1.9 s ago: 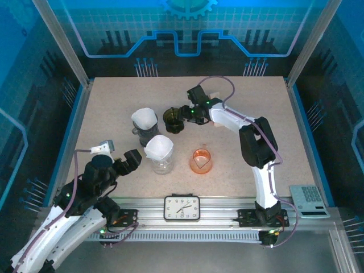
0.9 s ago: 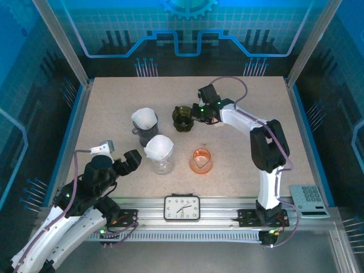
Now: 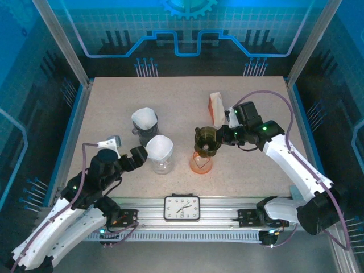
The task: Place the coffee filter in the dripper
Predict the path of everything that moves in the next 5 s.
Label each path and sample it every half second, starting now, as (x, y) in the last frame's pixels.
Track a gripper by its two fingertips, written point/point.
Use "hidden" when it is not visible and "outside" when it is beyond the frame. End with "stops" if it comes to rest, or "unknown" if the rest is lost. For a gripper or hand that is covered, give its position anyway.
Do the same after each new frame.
olive green dripper: (207, 141) (202, 151) stops
white paper coffee filter: hidden hidden hidden hidden hidden hidden hidden hidden (220, 109) (226, 108) (217, 136)
robot's left gripper: (127, 155)/(144, 149) (130, 154)/(147, 148) (130, 154)/(147, 148) (130, 154)/(147, 148) (130, 154)/(147, 148) (131, 153)/(148, 148) (131, 153)/(148, 148) (131, 153)/(148, 148) (131, 151)/(147, 146) (133, 149)/(150, 146) (143, 151)/(160, 150)
robot's right gripper: (216, 138)/(217, 138) (211, 147)/(212, 147) (210, 148)/(211, 148) (207, 147)/(218, 147) (212, 113)/(223, 113) (214, 107)/(219, 107) (214, 107)/(218, 107) (216, 109)/(217, 109) (221, 109)/(221, 109) (227, 116)/(228, 116) (219, 138)/(219, 138)

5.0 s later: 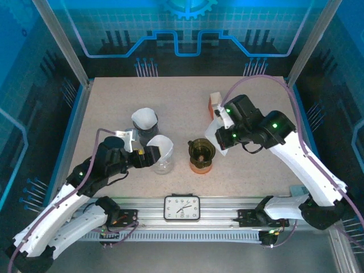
white paper coffee filter: (217, 136) (212, 147) (208, 148) (205, 150) stops
robot's left gripper: (143, 151)/(160, 150) (146, 152)/(162, 152) (149, 152)/(164, 152) (150, 152)/(165, 153) (152, 153)/(167, 154) (153, 149)/(168, 150) (166, 145)/(179, 147) (174, 148)/(188, 150) (175, 145)/(189, 147) (176, 146)/(191, 148) (183, 150)/(195, 150)
robot's right gripper: (219, 137)/(219, 137) (209, 145)/(209, 145) (205, 148)/(205, 147) (201, 150)/(202, 149) (199, 153)/(201, 152) (196, 153)/(204, 147) (199, 150)/(210, 144) (202, 142)/(211, 137) (201, 143)/(209, 137) (204, 142)/(206, 140) (206, 141)/(207, 141)

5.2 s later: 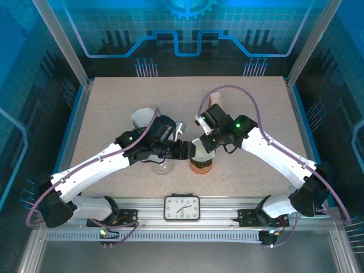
robot's right gripper: (206, 141)/(207, 141) (207, 143)/(207, 143) (206, 143)/(208, 142) (207, 141)/(211, 139) (207, 146)/(212, 143) (202, 147)/(214, 141) (201, 149)/(213, 144) (202, 153)/(214, 148) (202, 154)/(214, 148) (202, 153)/(213, 148) (203, 146)/(215, 141)

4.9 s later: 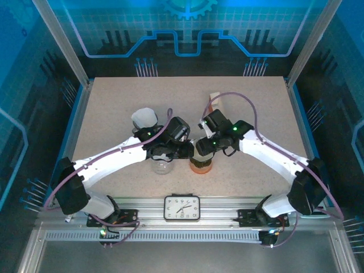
grey dripper with filter and cup: (146, 127) (146, 127) (146, 127) (146, 127) (146, 127) (146, 127) (146, 127) (146, 127) (146, 127) (151, 125) (157, 124)
robot's left gripper: (188, 154)/(192, 153) (188, 154)/(192, 154) (187, 154)/(193, 154) (186, 154)/(194, 153) (184, 150)/(196, 149) (157, 126)/(175, 122) (119, 131)/(122, 128) (131, 139)/(131, 139) (136, 140)/(136, 139) (143, 138)/(143, 138) (152, 132)/(153, 132)
robot's right gripper: (201, 149)/(213, 143) (211, 146)/(223, 141) (211, 146)/(224, 141) (210, 145)/(223, 140) (210, 142)/(224, 137) (212, 137)/(227, 132) stops

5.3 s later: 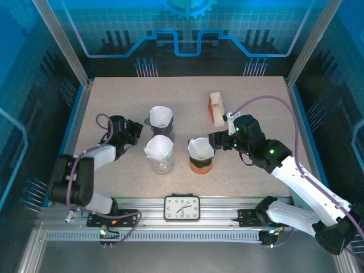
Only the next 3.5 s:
robot's left gripper: (142, 127)/(142, 127) (113, 125)/(126, 111) (109, 126)/(128, 121) (113, 127)/(132, 124) (114, 132)/(133, 129) stops
robot's right gripper: (212, 135)/(228, 130) (215, 131)/(237, 127) (216, 132)/(237, 128) (224, 126)/(246, 125) (231, 120)/(252, 121) (239, 124)/(260, 123) (237, 126)/(256, 125) (238, 127)/(258, 126)

